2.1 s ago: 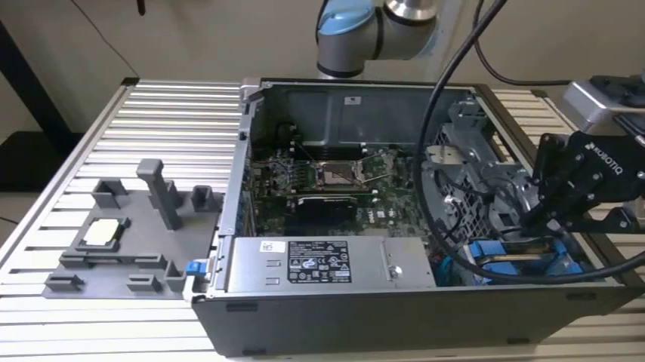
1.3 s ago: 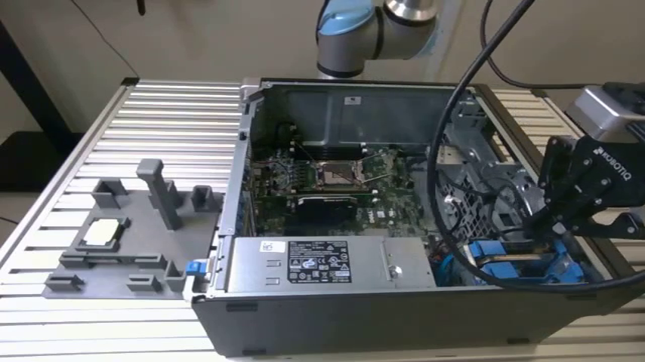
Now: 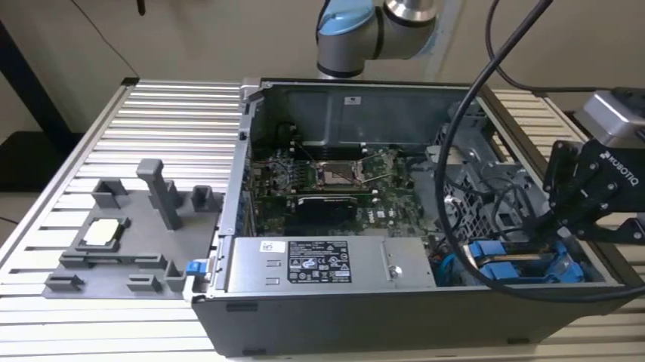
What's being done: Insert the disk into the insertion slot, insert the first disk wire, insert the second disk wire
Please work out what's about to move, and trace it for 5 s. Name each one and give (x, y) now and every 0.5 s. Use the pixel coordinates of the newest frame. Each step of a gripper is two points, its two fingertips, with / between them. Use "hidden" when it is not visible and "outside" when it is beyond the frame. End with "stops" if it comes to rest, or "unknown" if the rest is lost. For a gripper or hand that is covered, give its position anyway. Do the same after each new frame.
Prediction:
gripper: (538, 229)/(543, 236) (537, 231)/(542, 238) (536, 231)/(540, 238) (537, 233)/(541, 240) (536, 233)/(541, 240) (535, 234)/(540, 241) (534, 235)/(538, 242) (533, 237)/(537, 244) (532, 231)/(542, 249) (538, 224)/(549, 242) (545, 216)/(557, 234)

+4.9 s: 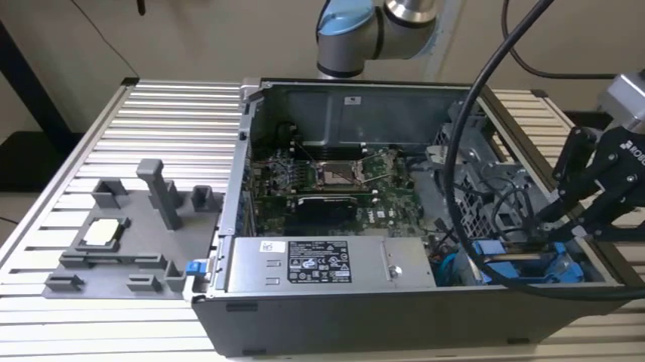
gripper: (544, 218)/(555, 236) (549, 212)/(561, 230) (550, 212)/(561, 230) (550, 212)/(561, 230) (548, 210)/(560, 228) (543, 205)/(554, 222) (536, 197)/(547, 214) (530, 190)/(540, 207) (524, 190)/(534, 207) (517, 190)/(527, 206) (511, 188)/(520, 204)

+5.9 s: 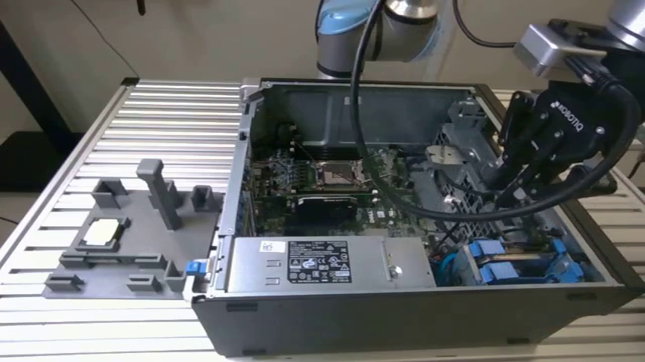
gripper: (494, 186)/(503, 203) (490, 187)/(499, 203) (494, 186)/(503, 201) (494, 183)/(503, 198) (494, 180)/(503, 194) (487, 179)/(496, 193) (482, 181)/(491, 195) stops

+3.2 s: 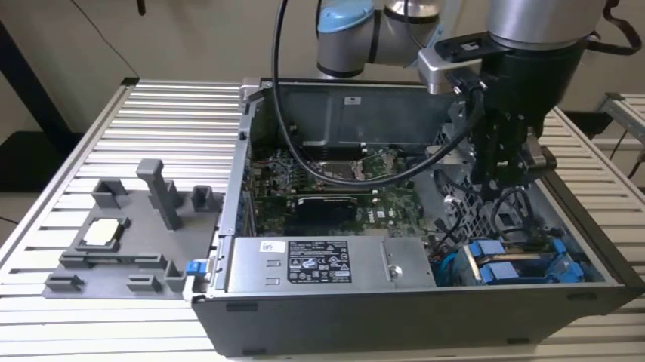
black disk wire with white tag: (461, 188) (461, 188) (461, 188) (461, 188) (461, 188) (463, 188) (465, 188) (466, 188) (469, 189) (471, 190) (474, 191)
gripper: (480, 181)/(489, 195) (481, 183)/(491, 196) (481, 183)/(490, 197) (480, 184)/(489, 198) (480, 185)/(489, 197) (483, 191)/(489, 199) (484, 193)/(490, 201) (487, 196)/(489, 199) (487, 197)/(490, 201) (488, 198)/(490, 201) (492, 201)/(494, 204)

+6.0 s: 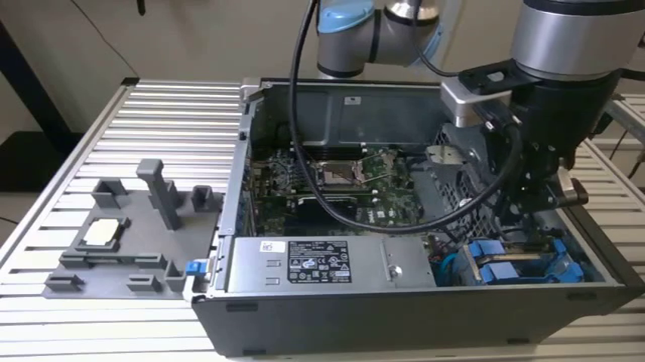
black disk wire with white tag: (479, 194) (485, 198) (489, 201) stops
gripper: (505, 213)/(508, 217) (512, 221)/(515, 225) (519, 229)/(523, 233) (519, 229)/(523, 233) (514, 220)/(517, 225) (514, 221)/(517, 226) (515, 222)/(518, 227) (522, 222)/(525, 227) stops

